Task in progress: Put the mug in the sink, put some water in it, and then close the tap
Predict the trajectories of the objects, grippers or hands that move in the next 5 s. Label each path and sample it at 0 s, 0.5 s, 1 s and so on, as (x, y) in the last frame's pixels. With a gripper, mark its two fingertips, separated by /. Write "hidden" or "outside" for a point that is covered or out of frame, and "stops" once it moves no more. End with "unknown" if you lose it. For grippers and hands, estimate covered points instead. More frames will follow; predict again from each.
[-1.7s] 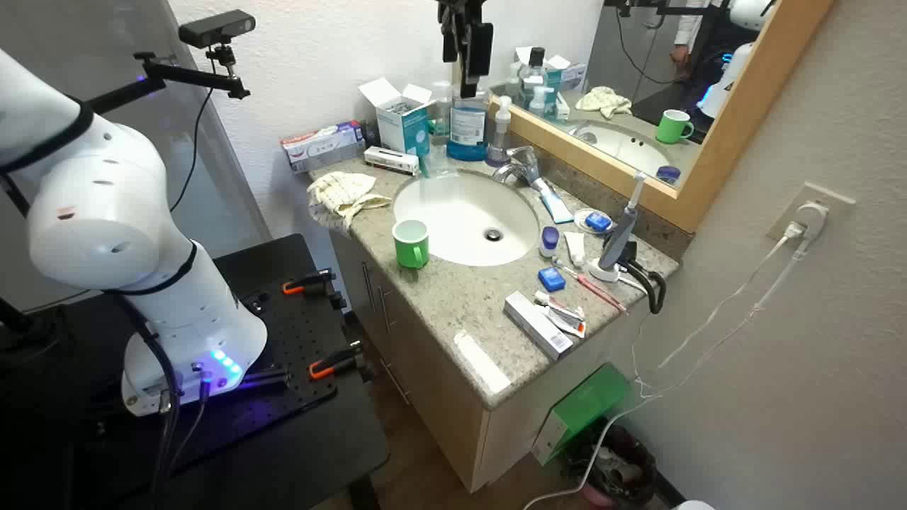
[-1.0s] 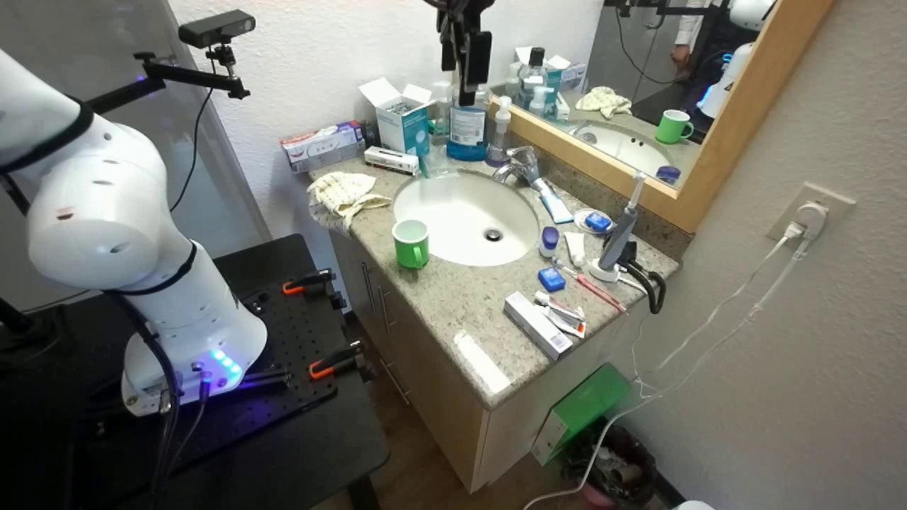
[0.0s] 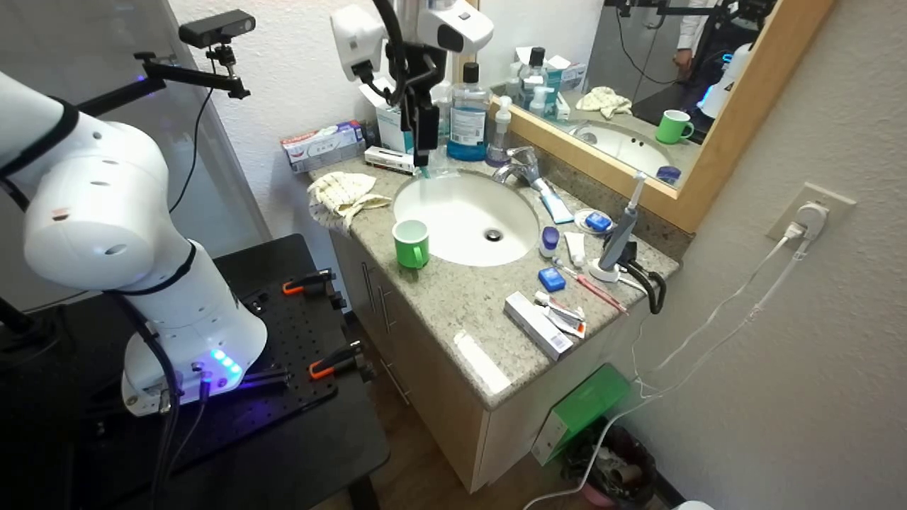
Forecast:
gripper: (421, 163)/(408, 131) (438, 184)/(426, 152) (436, 197)/(426, 165) (427, 208)/(420, 175) (423, 224)/(419, 190) (422, 228)/(419, 195) (422, 228)/(418, 195) (419, 240)/(416, 207) (410, 256)/(408, 223) (410, 264)/(407, 232) (413, 270)/(410, 239)

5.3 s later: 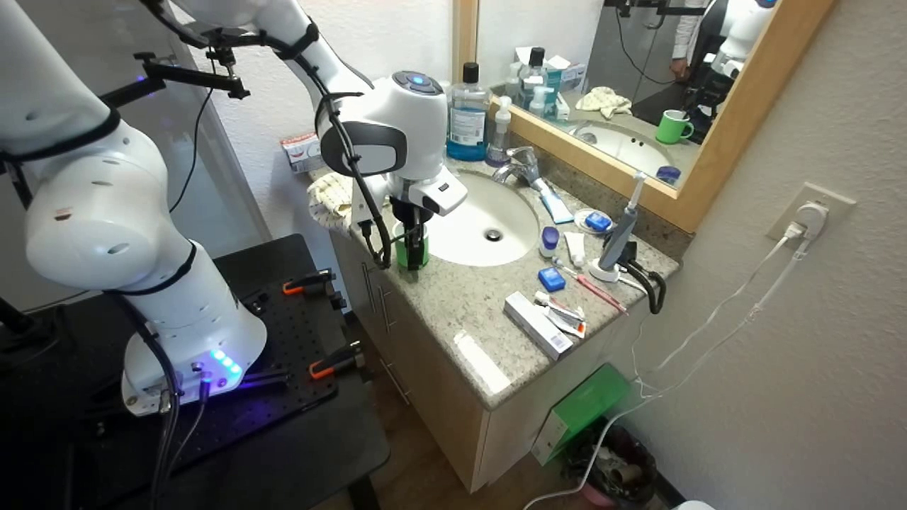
green mug: (411, 244) (411, 245) (410, 245) (415, 239) (425, 226) (436, 211) (446, 196) (453, 194) (459, 193) (464, 194) (473, 200)
gripper: (414, 268)/(411, 244) (412, 261)/(410, 249) (411, 254)/(411, 252) (415, 249)/(414, 247) (434, 225)/(433, 223) (446, 202)/(445, 200) (451, 196)/(450, 194) (460, 193)/(459, 191) (467, 195)/(466, 194) (470, 197)/(469, 195) (479, 205)/(478, 203)

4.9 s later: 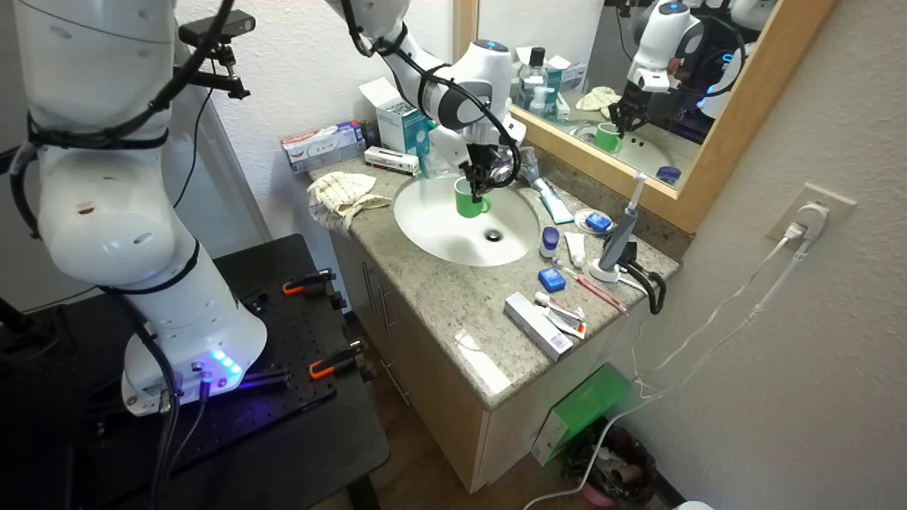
green mug: (471, 198) (478, 205) (481, 207) (484, 210) (486, 212) (487, 220) stops
gripper: (477, 201)/(476, 200) (484, 210)/(483, 208) (488, 208)/(487, 206) (491, 214)/(489, 212) (492, 214)/(491, 212) (491, 216)/(490, 214) (495, 234)/(494, 233) (494, 236)/(493, 234) (493, 229)/(492, 227) stops

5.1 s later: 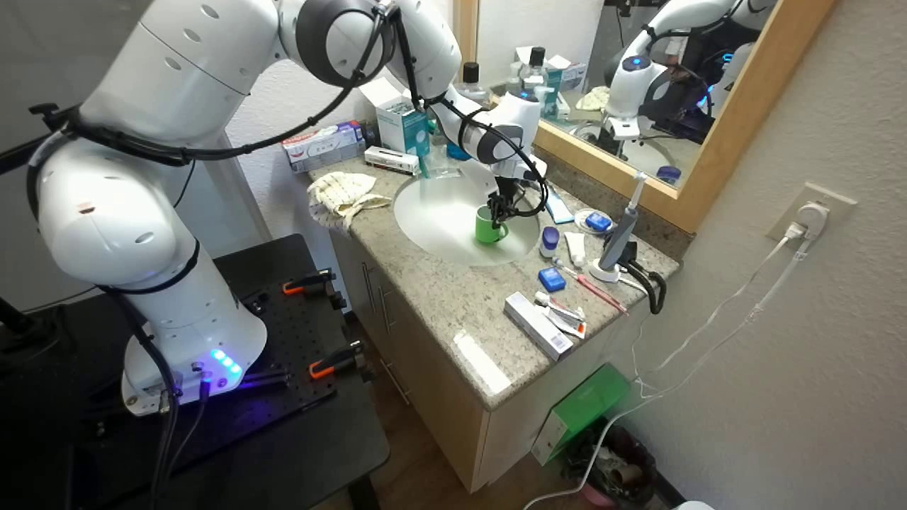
gripper: (496, 228)/(495, 226) (496, 229)/(495, 227) (499, 231)/(494, 225) (499, 229)/(496, 226) (502, 232)/(494, 221) (502, 230)/(497, 223) (504, 228)/(498, 221) (501, 228)/(496, 222) (493, 237)/(489, 231) (483, 237)/(481, 233) (479, 229)/(476, 223)

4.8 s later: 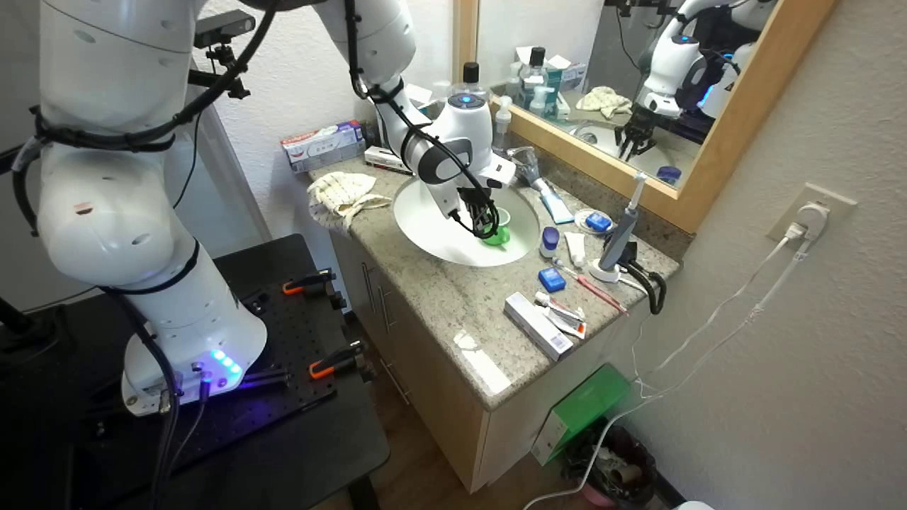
gripper: (481, 233)/(477, 228) (475, 224)/(470, 217) (461, 223)/(456, 214) (454, 225)/(444, 205) (454, 225)/(444, 205) (454, 225)/(444, 205) (454, 225)/(444, 205) (454, 225)/(444, 205) (459, 228)/(446, 201) (482, 216)/(467, 191) (484, 163)/(465, 145)

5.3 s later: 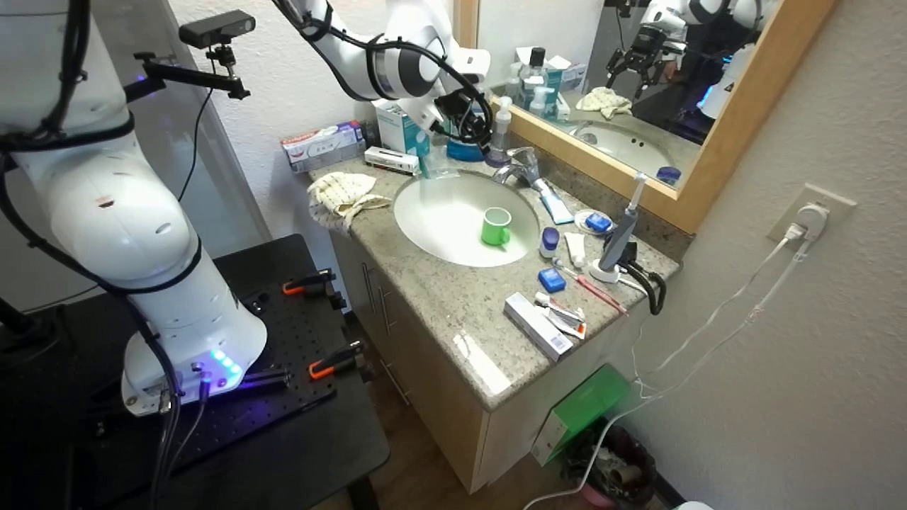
gripper: (487, 151)/(467, 135) (503, 145)/(483, 129) (513, 142)/(493, 127) (521, 146)/(501, 132) (525, 152)/(505, 140) (529, 161)/(509, 149) (531, 161)/(514, 152) (530, 159)/(520, 154) (525, 155)/(521, 153) (527, 153)/(522, 150) (543, 133)/(525, 124)

